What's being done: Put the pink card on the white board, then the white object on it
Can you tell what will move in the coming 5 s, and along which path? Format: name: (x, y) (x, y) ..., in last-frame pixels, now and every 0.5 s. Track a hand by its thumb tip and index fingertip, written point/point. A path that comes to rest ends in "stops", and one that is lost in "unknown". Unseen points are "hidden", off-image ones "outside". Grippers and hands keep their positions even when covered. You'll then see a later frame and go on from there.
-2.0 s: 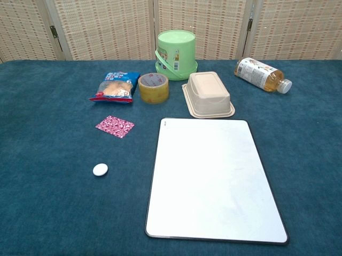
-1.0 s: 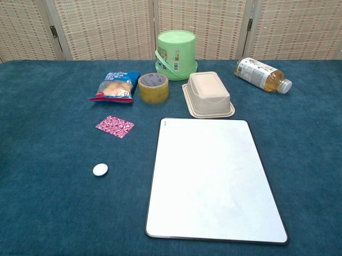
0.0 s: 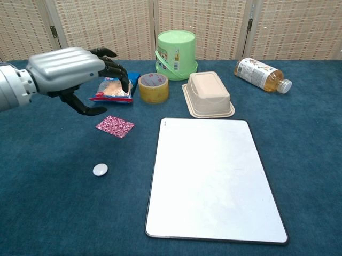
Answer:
pink patterned card: (115, 126) (115, 126) (115, 126) (115, 126) (115, 126) (116, 127) (117, 126) (132, 125) (157, 143) (178, 166) (190, 181)
silver robot hand: (105, 109)/(126, 91) (116, 123)/(144, 103) (111, 128)/(136, 110) (107, 132)/(130, 116) (108, 134)/(129, 119) (109, 134)/(128, 120) (110, 132)/(126, 119) (124, 131)/(141, 118) (149, 149)/(171, 136) (166, 170)/(195, 153) (174, 179)/(215, 154)

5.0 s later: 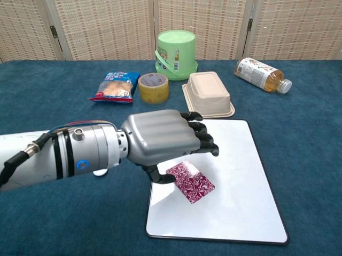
white round magnet: (100, 170) (100, 170) (100, 170) (100, 170) (100, 170) (99, 170) (104, 167) (142, 161) (178, 165) (189, 170) (191, 177)
silver robot hand: (174, 179)/(215, 154) (130, 153)/(154, 137) (95, 166)/(115, 151) (91, 173)/(107, 159) (93, 175)/(107, 163) (94, 176)/(106, 165) (97, 173)/(110, 162) (136, 167)/(150, 155) (171, 170)/(185, 159) (183, 175)/(197, 164) (177, 170)/(198, 151)

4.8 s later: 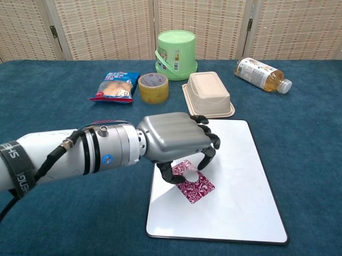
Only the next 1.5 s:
silver robot hand: (184, 179)/(199, 169) (166, 157)/(197, 126) (96, 112)/(115, 77) outside

